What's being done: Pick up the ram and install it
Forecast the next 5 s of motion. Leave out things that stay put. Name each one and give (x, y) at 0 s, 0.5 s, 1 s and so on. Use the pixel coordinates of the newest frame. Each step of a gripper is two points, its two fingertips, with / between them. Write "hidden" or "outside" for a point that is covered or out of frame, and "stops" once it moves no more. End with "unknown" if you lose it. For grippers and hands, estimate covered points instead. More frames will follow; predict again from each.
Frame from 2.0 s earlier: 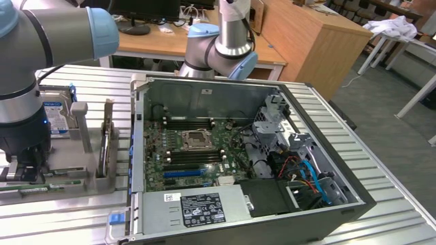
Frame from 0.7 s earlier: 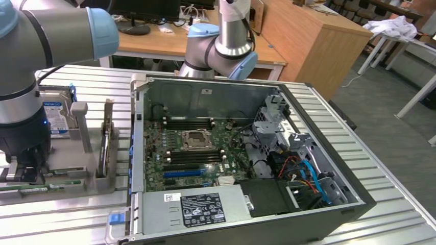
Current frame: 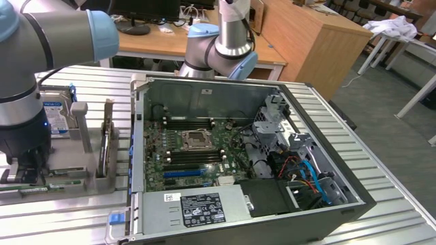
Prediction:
black robot gripper: (39, 186)/(43, 176) (39, 187)/(43, 176) (40, 188)/(44, 177) (40, 189)/(44, 178) (41, 189)/(45, 179) (41, 189)/(45, 179) (41, 190)/(45, 180) (42, 190)/(46, 180) (44, 190)/(47, 180) (46, 190)/(49, 180) (48, 190)/(52, 180)

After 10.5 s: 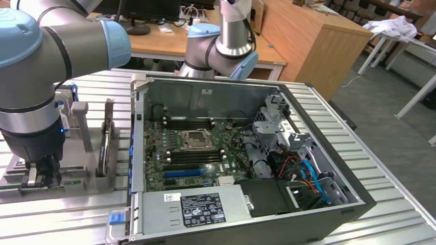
green RAM stick: (40, 186) (40, 186) (40, 186) (40, 186) (39, 185) (38, 183) (37, 181) (35, 178) (34, 176) (33, 172) (32, 170)
black robot gripper: (52, 186)/(53, 183) (52, 186)/(53, 183) (52, 186)/(53, 183) (52, 186)/(53, 183) (52, 184)/(52, 182) (51, 182)/(51, 180) (50, 180)/(50, 178) (49, 177)/(50, 174) (48, 174)/(48, 171) (46, 170)/(47, 167) (45, 167)/(46, 165)

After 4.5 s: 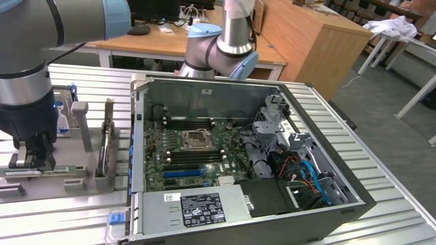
green RAM stick: (33, 172) (32, 170) (30, 167) (29, 163) (28, 160) (27, 158) (27, 158) (26, 157) (25, 155) (25, 152) (22, 146)
black robot gripper: (46, 170)/(47, 167) (45, 167)/(46, 165) (43, 164)/(44, 161) (42, 161)/(43, 158) (41, 158)/(42, 155) (40, 156)/(41, 154) (40, 156)/(41, 153) (39, 155)/(40, 152) (38, 152)/(40, 150) (37, 150)/(39, 148) (35, 144)/(36, 141)

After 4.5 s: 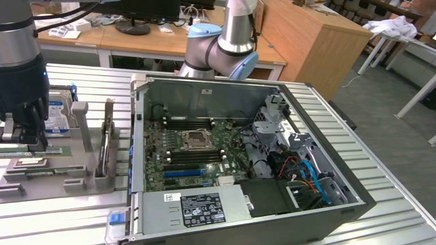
green RAM stick: (25, 152) (22, 146) (20, 140) (17, 133) (15, 127) (14, 124) (12, 120) stops
black robot gripper: (37, 150)/(39, 148) (35, 144)/(36, 141) (32, 137)/(33, 135) (29, 131)/(31, 128) (27, 125)/(28, 122) (25, 121)/(27, 118) (24, 118)/(25, 115) stops

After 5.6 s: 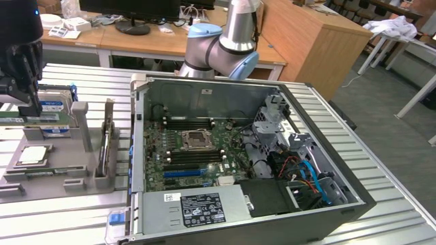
green RAM stick: (19, 118) (23, 118) (28, 118) (32, 118) (36, 118) (40, 118) (44, 118) (47, 118) (52, 118) (57, 119) (63, 119)
black robot gripper: (31, 116)/(32, 113) (35, 116)/(36, 113) (40, 116)/(41, 113) (44, 116)/(46, 113) (49, 116)/(50, 113) (54, 116)/(55, 113) (59, 116)/(60, 113) (63, 116)/(64, 113) (68, 116)/(69, 113) (73, 116)/(75, 113) (79, 116)/(81, 114)

